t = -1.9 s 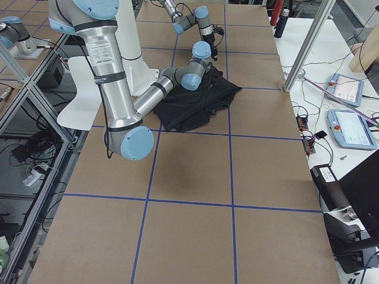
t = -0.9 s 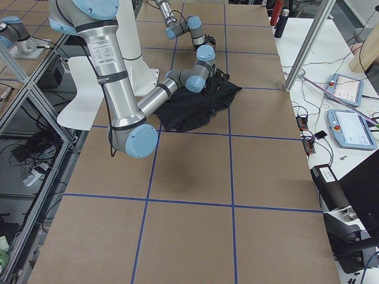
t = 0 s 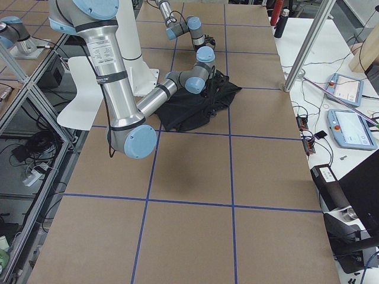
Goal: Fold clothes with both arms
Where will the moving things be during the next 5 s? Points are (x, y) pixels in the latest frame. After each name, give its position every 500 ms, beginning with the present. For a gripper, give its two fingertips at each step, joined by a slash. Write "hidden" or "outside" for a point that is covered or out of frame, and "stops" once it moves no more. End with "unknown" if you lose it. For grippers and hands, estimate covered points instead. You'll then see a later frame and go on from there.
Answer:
black garment: (195, 99) (195, 99) (195, 99) (200, 96) (208, 92) (213, 90) (218, 89) stops
robot's left gripper: (204, 66)/(206, 69) (205, 67)/(206, 68) (206, 67)/(206, 67) (207, 66)/(207, 66) (221, 58)/(221, 58) (247, 65)/(247, 65) (261, 64)/(261, 64) (258, 53)/(260, 57) (248, 44)/(249, 48) (241, 36)/(240, 40) (240, 35)/(239, 39)
robot's right gripper: (216, 85)/(207, 97) (215, 86)/(206, 97) (215, 86)/(206, 97) (215, 86)/(206, 97) (216, 85)/(207, 96) (217, 85)/(208, 96) (218, 85)/(209, 97) (214, 80)/(206, 91) (193, 80)/(190, 89) (180, 87)/(183, 91) (179, 89)/(181, 91)

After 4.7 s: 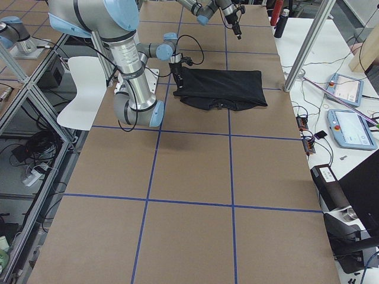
robot's right gripper: (179, 89)/(181, 91) (179, 90)/(181, 92) (178, 92)/(180, 93) (180, 92)/(180, 92) (180, 96)/(180, 96) (178, 97)/(178, 98) (181, 96)/(180, 99) (187, 89)/(180, 97) (189, 93)/(180, 101) (188, 95)/(179, 103) (187, 97)/(181, 102)

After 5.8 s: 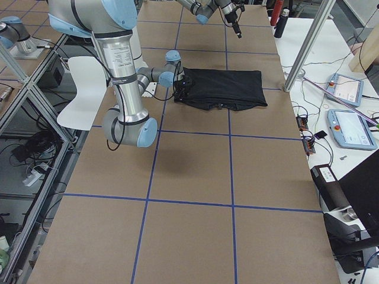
robot's left gripper: (240, 35)/(240, 38) (240, 34)/(240, 38) (239, 34)/(240, 37) (239, 34)/(240, 36) (238, 35)/(239, 36) (223, 43)/(227, 41) (201, 51)/(205, 49) (190, 56)/(194, 54) (183, 67)/(187, 66) (182, 69)/(185, 69) (180, 70)/(183, 70)
robot's right gripper: (187, 98)/(182, 102) (185, 99)/(185, 100) (187, 96)/(187, 96) (186, 96)/(186, 97) (186, 95)/(186, 95) (186, 94)/(186, 94) (185, 95)/(184, 96) stops

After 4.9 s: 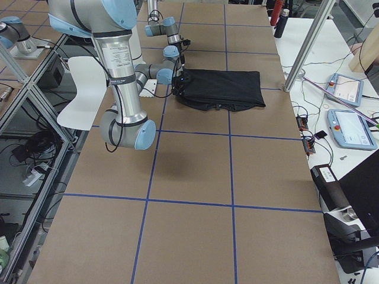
black garment: (219, 89) (219, 89) (218, 89) (217, 88) (218, 88) (224, 88) (230, 88) (234, 88) stops
robot's left gripper: (181, 70)/(183, 70) (181, 71)/(181, 71) (176, 64)/(176, 64) (175, 58)/(175, 57) (188, 50)/(188, 50) (211, 51)/(212, 51) (232, 54)/(232, 54) (248, 56)/(249, 56) (252, 52)/(258, 53) (251, 45)/(256, 46) (250, 29)/(252, 30)
robot's right gripper: (182, 96)/(182, 96) (182, 96)/(182, 96) (181, 93)/(181, 94) (180, 88)/(180, 88) (191, 82)/(191, 82) (216, 80)/(215, 80) (235, 86)/(234, 86) (254, 92)/(253, 93) (269, 83)/(264, 91) (259, 80)/(253, 91) (241, 82)/(239, 85)

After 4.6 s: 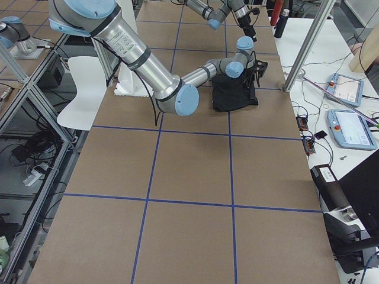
robot's left gripper: (251, 42)/(255, 43) (249, 27)/(251, 28) (247, 25)/(249, 26) (247, 25)/(249, 26) (245, 24)/(247, 25) (244, 22)/(245, 23) (241, 21)/(242, 23) (237, 17)/(235, 20) (234, 5)/(230, 10) outside outside
robot's right gripper: (254, 80)/(249, 90) (240, 82)/(239, 83) (237, 79)/(237, 79) (242, 79)/(242, 79) (253, 81)/(253, 81) (259, 70)/(259, 70) (253, 79)/(253, 79) (248, 104)/(248, 104) (237, 141)/(237, 141) (209, 179)/(209, 179) (205, 185)/(205, 185)

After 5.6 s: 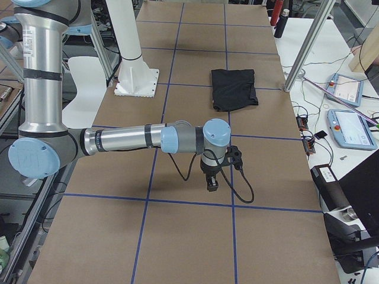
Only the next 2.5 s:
robot's right gripper: (206, 174)/(209, 188) (206, 167)/(211, 187) (208, 166)/(212, 186) (210, 168)/(215, 187) (206, 171)/(211, 189) (199, 172)/(203, 191)

